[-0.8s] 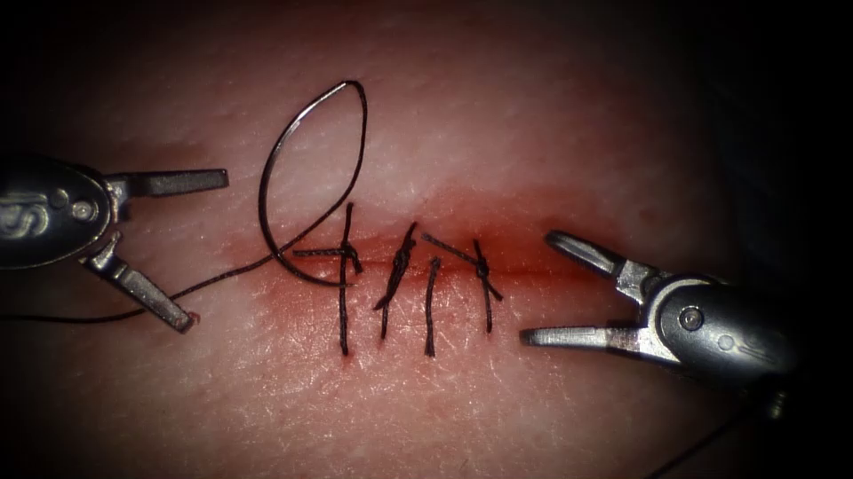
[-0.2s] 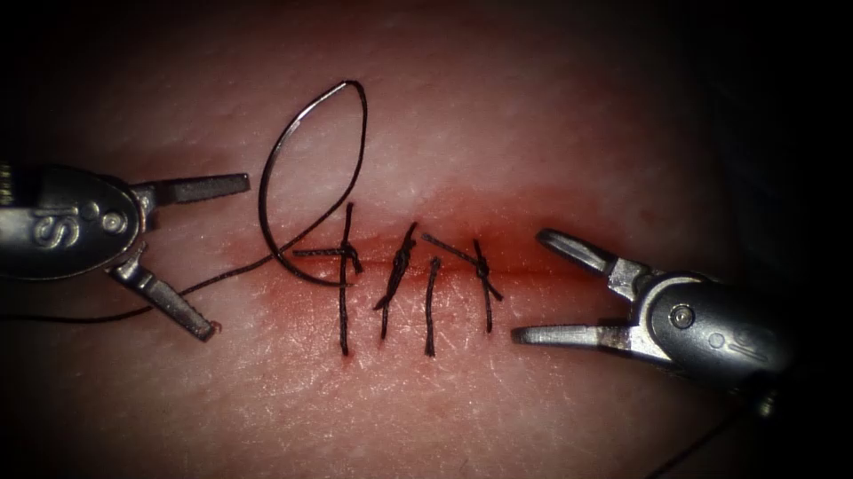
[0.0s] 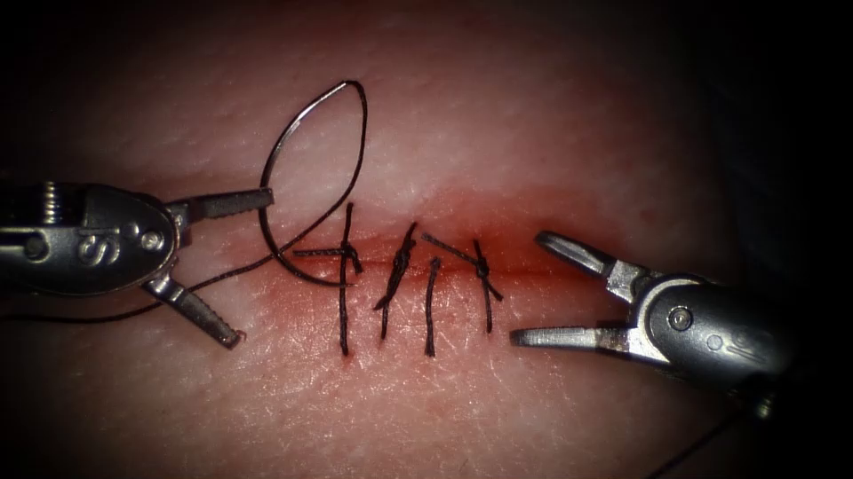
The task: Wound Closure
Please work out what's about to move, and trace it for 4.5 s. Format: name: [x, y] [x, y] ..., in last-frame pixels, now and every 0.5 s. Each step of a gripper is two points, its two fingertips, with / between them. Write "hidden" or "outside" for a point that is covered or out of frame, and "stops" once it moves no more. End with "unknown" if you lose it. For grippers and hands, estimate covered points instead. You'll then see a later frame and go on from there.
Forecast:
curved needle with black thread: [299, 182] [299, 182] [299, 182] [276, 179] [235, 177] [188, 151] [191, 138] [234, 151] [269, 166] [291, 178]
left gripper: [272, 197]/[237, 342] [287, 217]/[261, 329] [299, 233]/[279, 313] [308, 247]/[299, 291] [291, 251]/[285, 279] [252, 228]/[244, 257] [247, 226]/[239, 259] [284, 251]/[272, 286] [321, 275]/[306, 312] [346, 294]/[328, 331]
right gripper: [537, 238]/[510, 338] [536, 246]/[509, 346] [536, 249]/[509, 350] [537, 252]/[510, 352] [539, 253]/[513, 353] [535, 248]/[510, 349] [526, 230]/[505, 326] [522, 202]/[510, 290] [517, 183]/[510, 266] [510, 173]/[504, 254]

